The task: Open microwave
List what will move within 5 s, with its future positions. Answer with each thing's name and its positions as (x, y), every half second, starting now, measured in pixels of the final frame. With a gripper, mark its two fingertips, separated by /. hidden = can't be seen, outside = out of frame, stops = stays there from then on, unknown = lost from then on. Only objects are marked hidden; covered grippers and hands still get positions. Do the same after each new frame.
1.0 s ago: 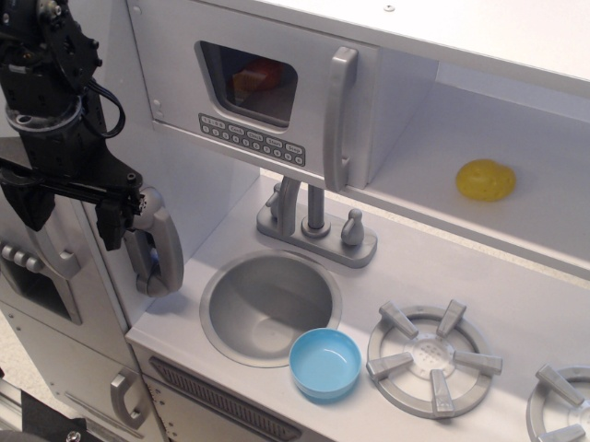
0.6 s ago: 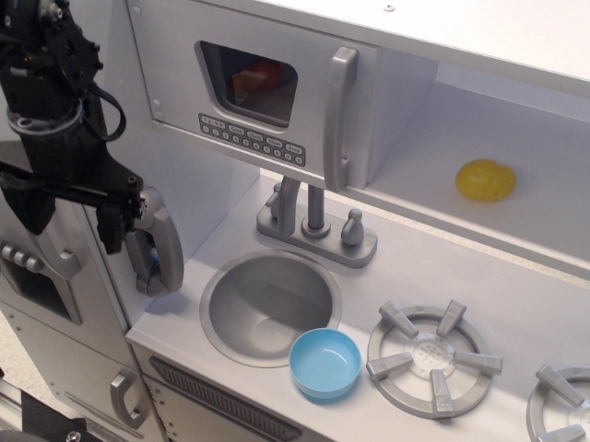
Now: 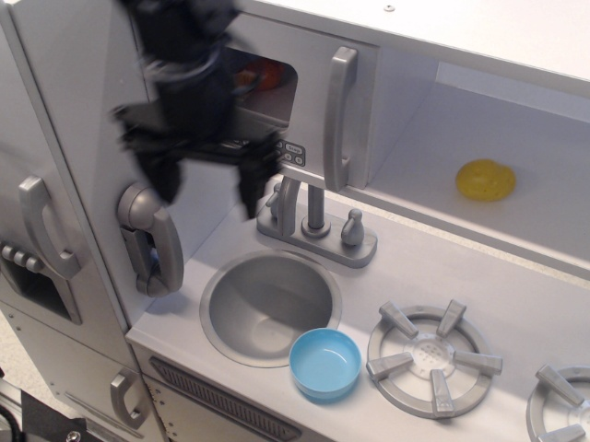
grey toy microwave door: (256, 90) (256, 90) (256, 90) (256, 90) (253, 94) (238, 109) (234, 112) (234, 112) (234, 112) (213, 125) (129, 153)
black robot gripper: (169, 203)/(252, 218) (254, 145)/(334, 157) (288, 129)/(364, 139) (311, 130)/(360, 136) (307, 139)/(335, 144) (228, 175)/(284, 192) (212, 209)/(306, 231) (345, 199)/(436, 220) (360, 121)/(446, 126) (260, 111)/(338, 125) (166, 152)/(242, 170)

